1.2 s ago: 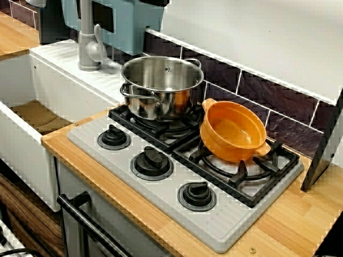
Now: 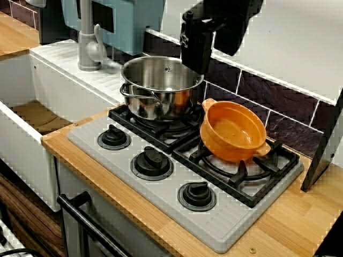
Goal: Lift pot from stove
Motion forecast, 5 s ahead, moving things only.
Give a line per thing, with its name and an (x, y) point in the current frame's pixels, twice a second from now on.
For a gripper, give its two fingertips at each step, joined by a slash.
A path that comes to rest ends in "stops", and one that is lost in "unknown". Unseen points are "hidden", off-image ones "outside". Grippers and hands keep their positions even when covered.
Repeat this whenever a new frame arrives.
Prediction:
orange pot: (234, 131) (234, 131) (234, 131) (234, 131) (234, 131) (231, 131) (217, 131) (207, 121) (207, 93) (213, 55) (213, 22)
black robot gripper: (198, 71)/(227, 53) (197, 102)/(225, 84) (198, 121)/(224, 104) (200, 125)/(225, 109) (203, 129)/(226, 113) (194, 140)/(217, 124) (181, 152)/(196, 139) (182, 143)/(192, 131) (185, 118)/(196, 105) (192, 82)/(203, 68) (192, 50)/(204, 36)

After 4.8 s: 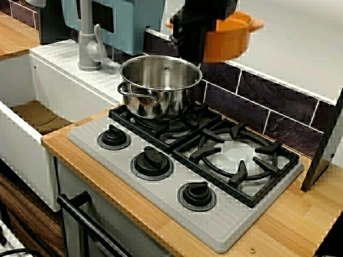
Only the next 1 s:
orange pot: (215, 35) (209, 8) (203, 1)
black robot gripper: (194, 62)/(206, 49) (189, 33)/(201, 20) (183, 17)/(195, 5)

